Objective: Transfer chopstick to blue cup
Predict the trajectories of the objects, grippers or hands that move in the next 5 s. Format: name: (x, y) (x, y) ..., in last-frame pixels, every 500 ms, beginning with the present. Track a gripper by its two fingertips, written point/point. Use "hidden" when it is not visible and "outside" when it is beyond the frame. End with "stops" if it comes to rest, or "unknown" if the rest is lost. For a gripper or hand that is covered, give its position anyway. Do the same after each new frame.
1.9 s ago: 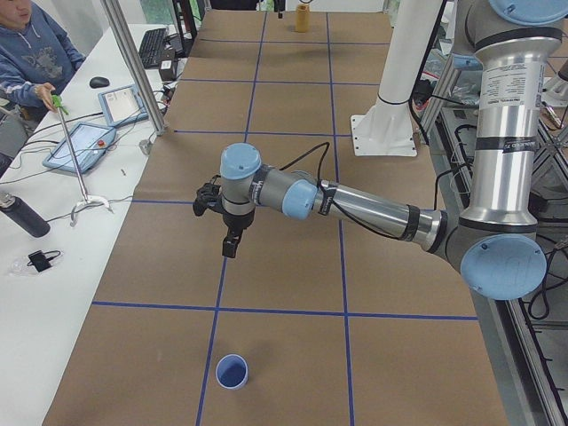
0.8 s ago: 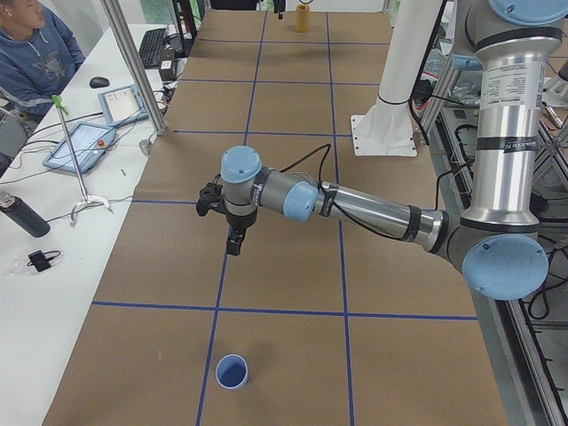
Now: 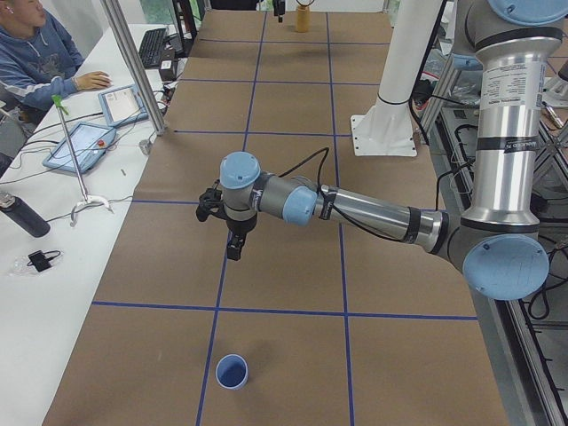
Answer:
blue cup: (232, 372) (232, 372) (232, 372) (232, 372) (232, 372) (232, 372) (232, 372) (232, 372) (232, 372) (232, 369) (238, 290)
robot's left gripper: (237, 257)/(247, 231) (240, 258)/(250, 231) (243, 283)/(256, 256) (234, 349)/(250, 317) (224, 379)/(235, 341) (225, 367)/(232, 331) (232, 372)/(238, 337) (235, 368)/(242, 334) (238, 367)/(243, 343) (236, 353)/(237, 350) (227, 283)/(227, 282)

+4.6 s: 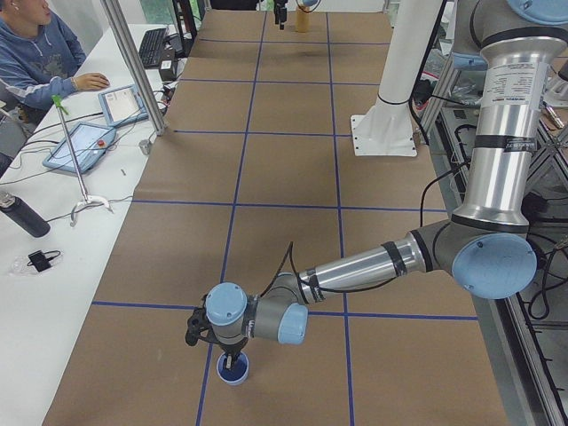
blue cup: (233, 368) (239, 277) (245, 186) (255, 145) (265, 122) (273, 115) (278, 119) (282, 122) stops
robot's left gripper: (235, 349)/(235, 348) (228, 268)/(229, 267) (242, 174)/(243, 173) (263, 128)/(263, 127) (268, 108)/(268, 107) (277, 109)/(277, 108) (281, 113)/(281, 112) (280, 115)/(280, 112) (276, 117)/(277, 103) (268, 137)/(270, 121) (268, 141)/(269, 126)
robot's right gripper: (282, 29)/(278, 24) (282, 30)/(277, 25) (281, 31)/(276, 26) (279, 32)/(275, 27) (279, 32)/(275, 27) (278, 32)/(274, 27) (278, 33)/(274, 28) (277, 33)/(273, 28) (271, 23)/(269, 17) (285, 8)/(285, 3) (302, 4)/outside

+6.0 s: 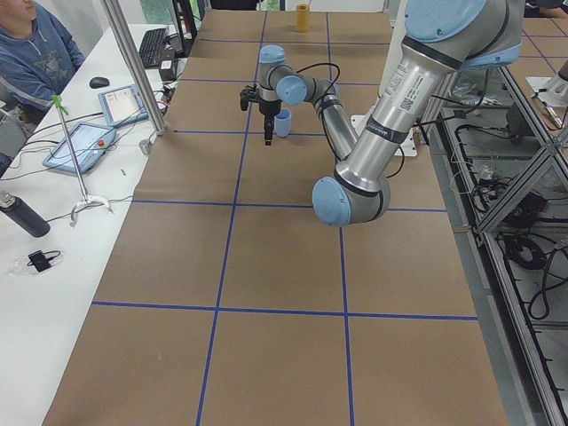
robot's right gripper: outside (310, 3)/outside (312, 3)/outside (312, 2)/outside (314, 2)/outside (314, 1)/outside outside outside outside outside outside

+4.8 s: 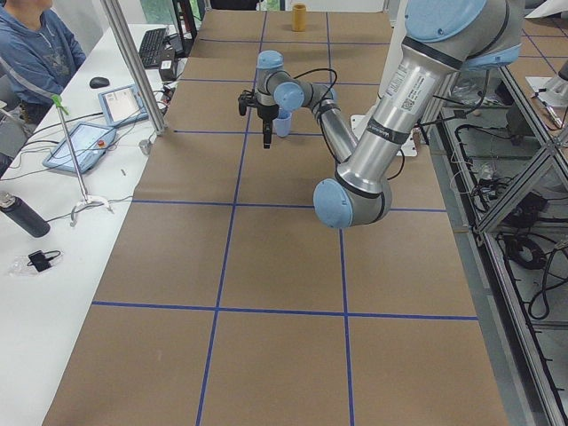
pink chopstick: hidden hidden hidden (272, 60) (277, 70) (281, 79) (283, 87) (284, 94) (284, 100) (283, 103) (283, 106)
robot's left gripper: (267, 149)/(268, 134) (258, 151)/(259, 135) (253, 157)/(255, 140) (246, 159)/(249, 142) (245, 162)/(248, 144) (245, 163)/(248, 145) (245, 164)/(248, 147) (245, 164)/(248, 147) (245, 165)/(248, 148) (242, 167)/(246, 149) (234, 180)/(240, 162)
robot's right gripper: outside outside (271, 11)/(271, 10) (281, 44)/(282, 43) (285, 61)/(286, 61) (287, 64)/(288, 64) (289, 68)/(290, 67) (288, 74)/(289, 74) (287, 81)/(290, 79) (274, 63)/(285, 59) (263, 39)/(271, 35)

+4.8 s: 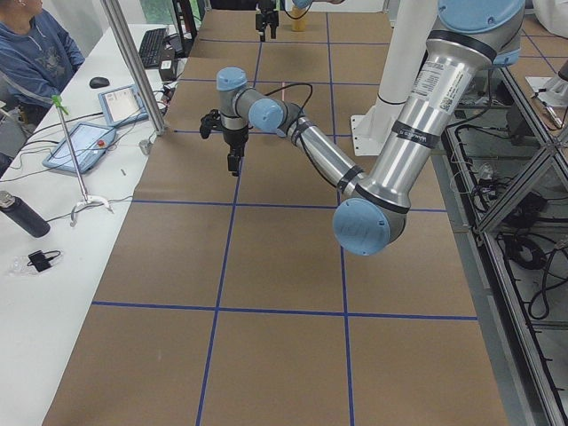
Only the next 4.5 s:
robot's left gripper: (236, 174)/(241, 157) (231, 194)/(239, 174) (232, 218)/(243, 196) (222, 234)/(234, 211) (221, 232)/(233, 208) (221, 225)/(232, 201) (223, 226)/(233, 202) (224, 221)/(235, 197) stops
robot's right gripper: (264, 44)/(275, 41) (265, 35)/(270, 29) (272, 25)/(272, 17) (281, 19)/(278, 12) (282, 17)/(280, 11) (280, 20)/(277, 14) (278, 22)/(275, 15) (276, 22)/(273, 15) (274, 22)/(271, 15) (272, 22)/(269, 15)

